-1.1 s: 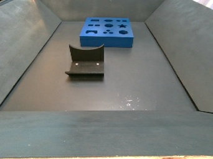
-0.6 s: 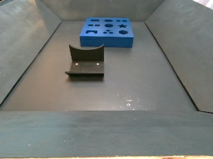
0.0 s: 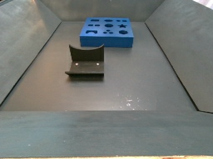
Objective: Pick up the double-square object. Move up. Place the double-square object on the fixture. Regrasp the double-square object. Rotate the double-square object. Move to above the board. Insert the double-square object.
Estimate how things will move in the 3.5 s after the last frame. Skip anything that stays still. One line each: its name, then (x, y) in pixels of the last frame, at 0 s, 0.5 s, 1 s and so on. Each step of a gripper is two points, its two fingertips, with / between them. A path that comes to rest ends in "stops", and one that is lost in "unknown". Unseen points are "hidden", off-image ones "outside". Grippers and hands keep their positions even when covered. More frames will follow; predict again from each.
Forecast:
purple double-square peg: hidden hidden hidden (97, 3) (94, 10) (94, 13) (93, 15) (93, 17)
gripper: outside outside outside (92, 2)/(100, 2) (89, 9)/(97, 9) (90, 12)/(98, 12) (89, 13)/(97, 13) (91, 18)/(98, 18)

